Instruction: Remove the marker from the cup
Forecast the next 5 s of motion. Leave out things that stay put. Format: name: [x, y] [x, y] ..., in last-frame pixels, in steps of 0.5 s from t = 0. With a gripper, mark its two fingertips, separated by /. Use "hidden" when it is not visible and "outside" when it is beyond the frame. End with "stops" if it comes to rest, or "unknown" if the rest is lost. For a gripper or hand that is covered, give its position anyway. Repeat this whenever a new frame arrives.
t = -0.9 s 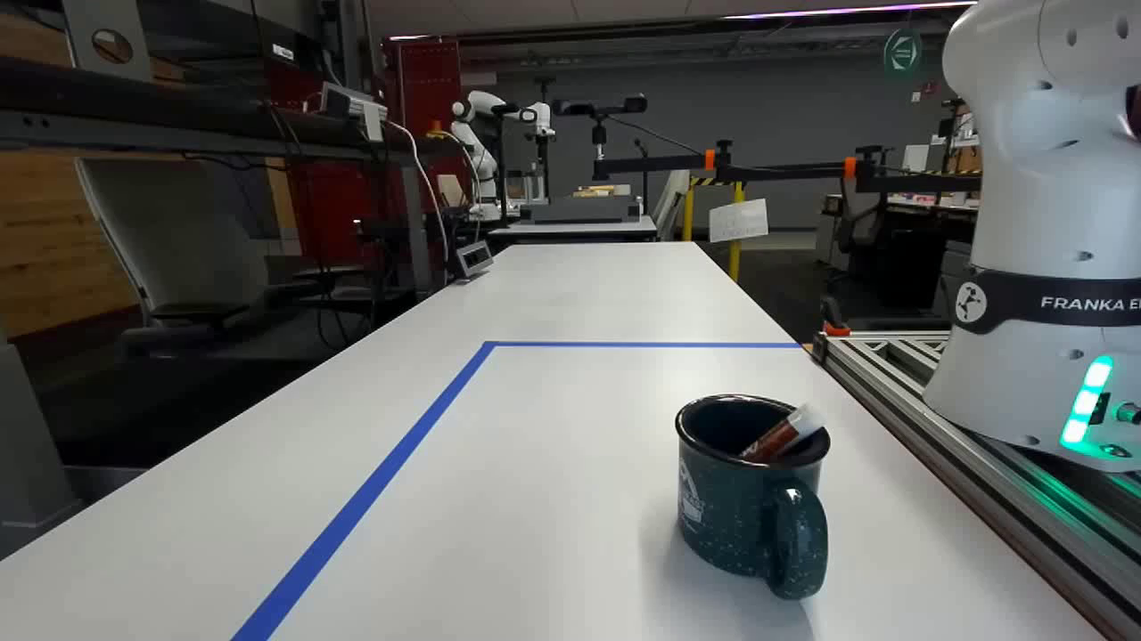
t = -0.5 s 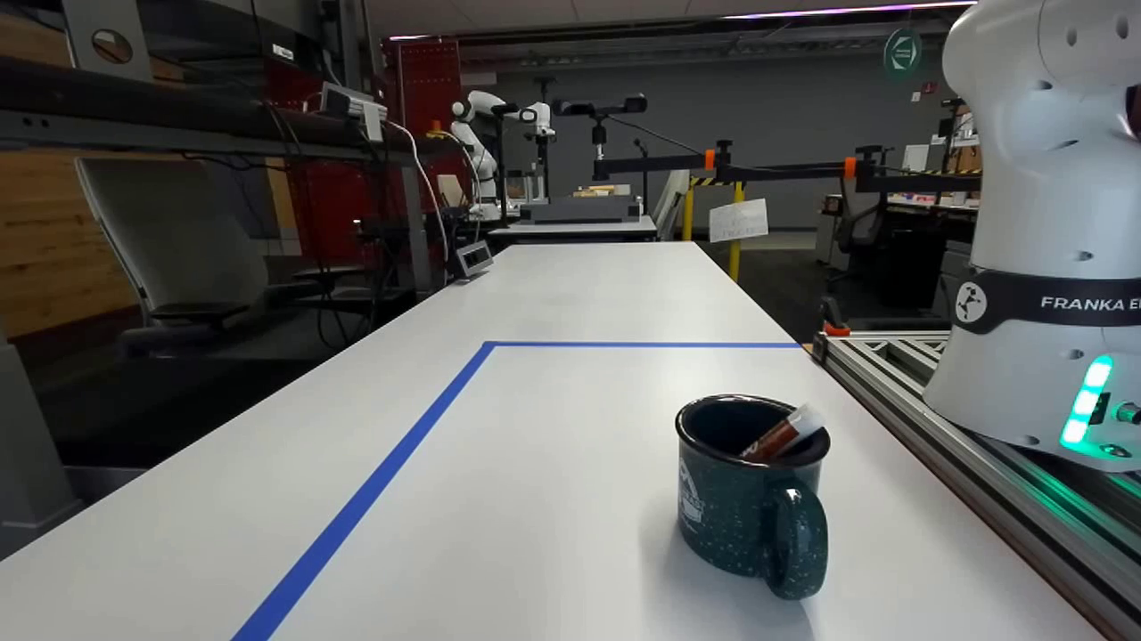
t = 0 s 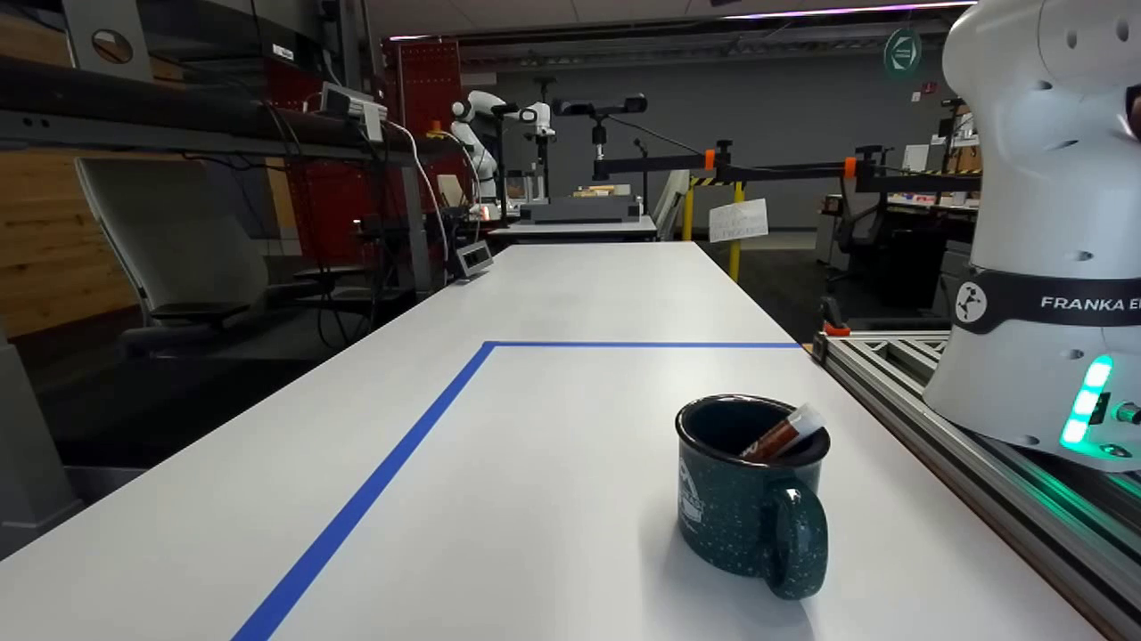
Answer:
gripper: [725, 3]/outside [738, 123]/[765, 131] [750, 201]/[772, 227] [746, 245]/[765, 273] [735, 293]/[756, 328] [731, 330]/[755, 374] [728, 360]/[754, 412] [744, 398]/[769, 443] [762, 426]/[774, 448] [767, 435]/[781, 463] [769, 443]/[776, 458]

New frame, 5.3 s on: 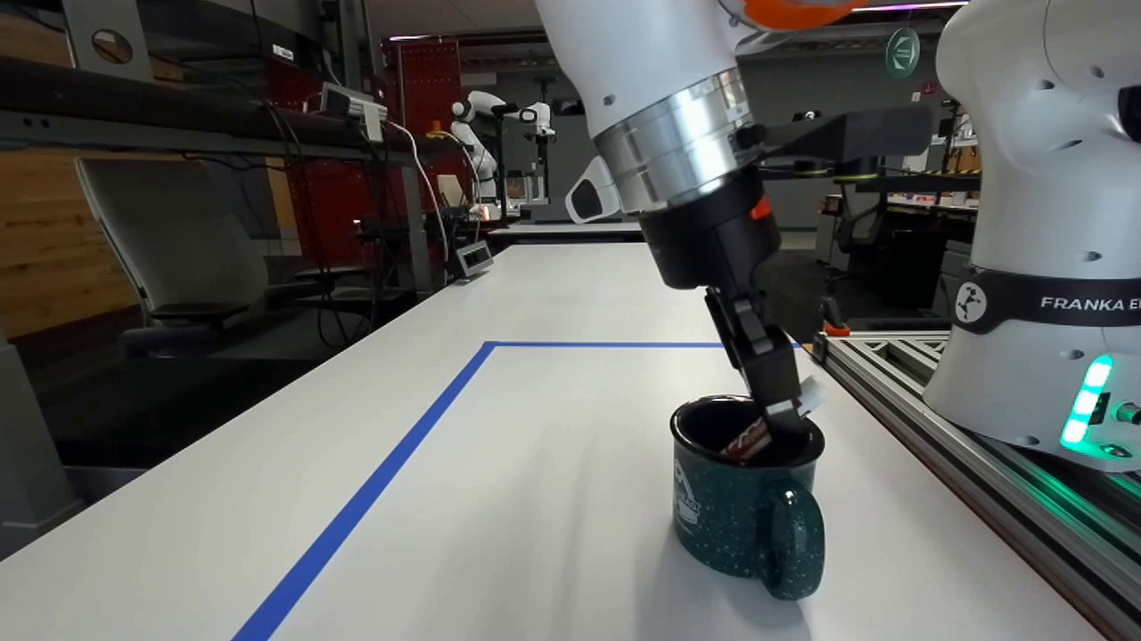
red-capped marker: [758, 434] [770, 344] [683, 265] [591, 295] [581, 369] [588, 419] [591, 426] stops
gripper: [775, 417]/[783, 432] [809, 311]/[819, 321] [703, 250]/[707, 257] [610, 290]/[608, 296] [597, 363]/[594, 371] [608, 418]/[605, 427] [628, 420]/[622, 456] [654, 314]/[649, 356] [654, 192]/[655, 217] stops

